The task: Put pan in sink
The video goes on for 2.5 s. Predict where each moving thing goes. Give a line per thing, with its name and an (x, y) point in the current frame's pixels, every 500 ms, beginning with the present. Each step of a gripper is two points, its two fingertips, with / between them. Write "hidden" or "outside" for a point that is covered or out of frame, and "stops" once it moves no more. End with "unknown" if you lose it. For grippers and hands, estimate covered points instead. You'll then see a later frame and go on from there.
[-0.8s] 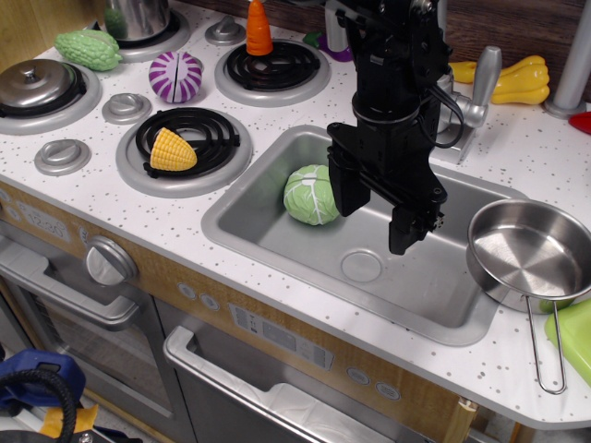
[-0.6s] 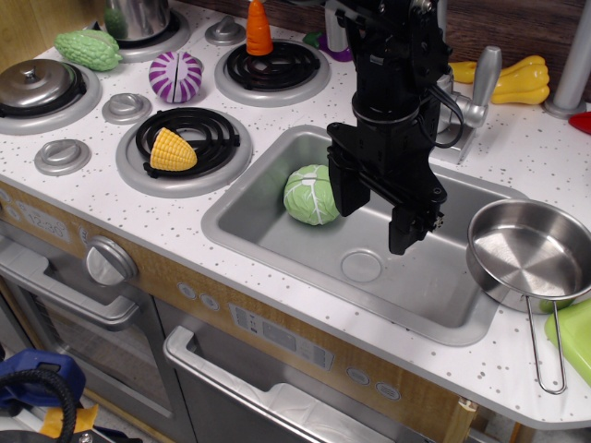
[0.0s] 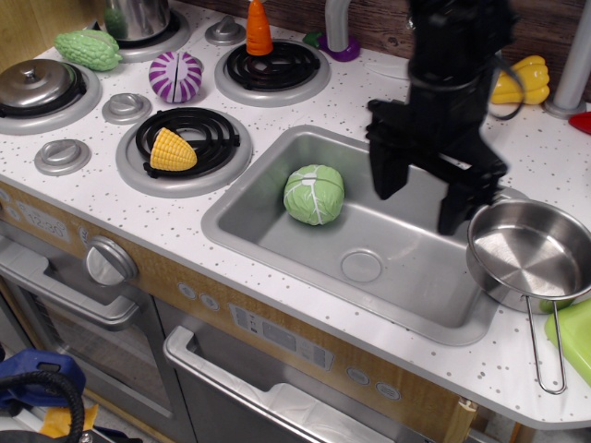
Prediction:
steel pan with wire handle: (531, 258) (531, 258) (531, 258) (486, 241) (441, 223) (397, 205)
black gripper: (385, 197)/(448, 233) (431, 201)/(502, 230) (438, 221)/(506, 246) (410, 206)/(459, 225) (383, 192)/(413, 205) (355, 178)/(366, 185)

